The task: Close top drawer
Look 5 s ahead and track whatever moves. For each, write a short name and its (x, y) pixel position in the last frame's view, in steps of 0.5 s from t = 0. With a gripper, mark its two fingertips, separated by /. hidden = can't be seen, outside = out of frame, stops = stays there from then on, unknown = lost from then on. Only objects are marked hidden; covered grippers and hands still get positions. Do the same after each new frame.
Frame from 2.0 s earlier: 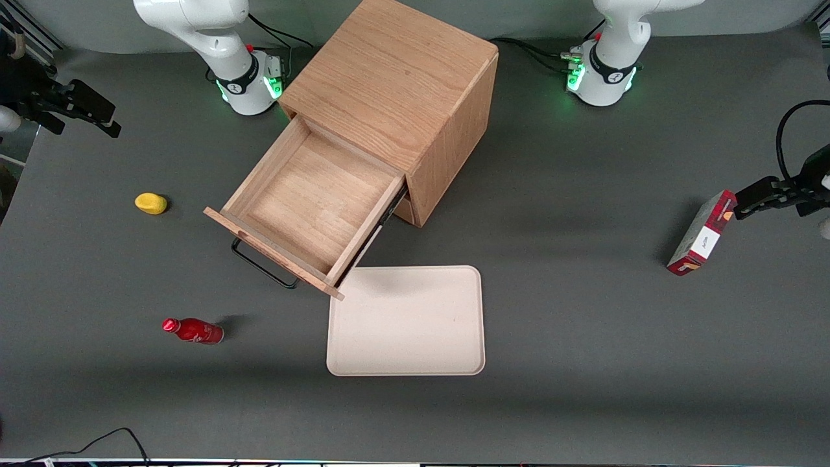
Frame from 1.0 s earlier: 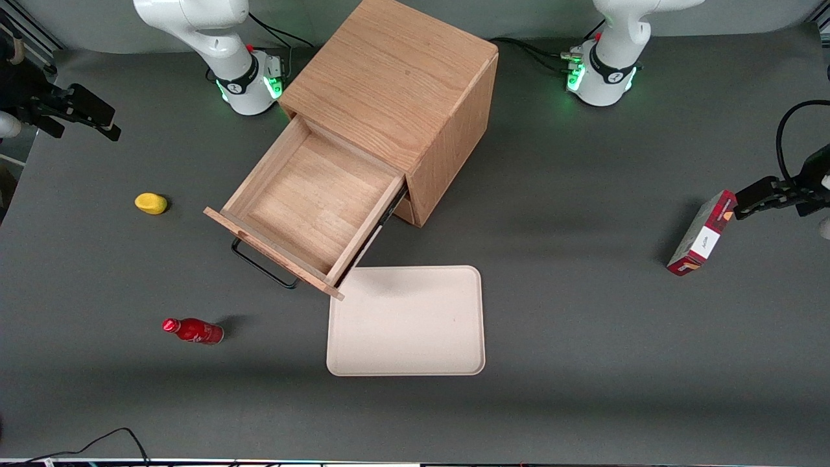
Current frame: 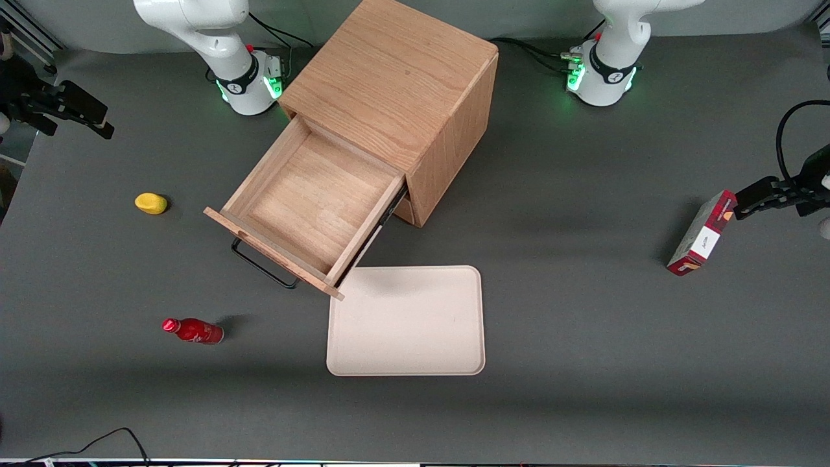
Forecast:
gripper: (58, 133)/(111, 135) (64, 135)/(116, 137) (65, 148)/(121, 143) (82, 215)/(140, 197) (102, 240)/(157, 213) (149, 263)/(183, 218) (186, 276)/(213, 235) (218, 283)/(242, 248) (230, 291)/(254, 257) (239, 290)/(263, 259) (254, 282)/(278, 255)

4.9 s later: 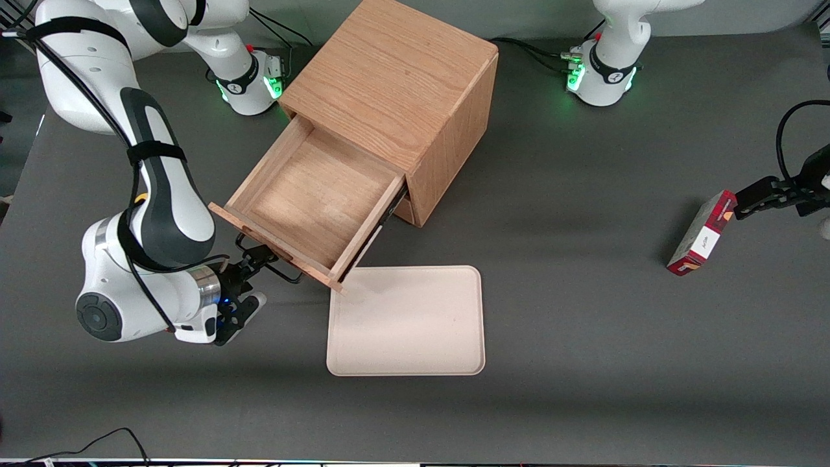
wooden top drawer: (316, 198) (330, 181) (344, 164) (357, 148) (369, 132) (379, 119) stops
gripper: (251, 285)/(275, 257) (262, 262)/(287, 236) (273, 237)/(297, 211) (280, 214)/(303, 188) (292, 196)/(316, 170) (306, 183)/(331, 159) (309, 177)/(335, 153) (311, 175)/(337, 152) (287, 184)/(316, 155) (200, 140)/(247, 115) (29, 94)/(88, 93)

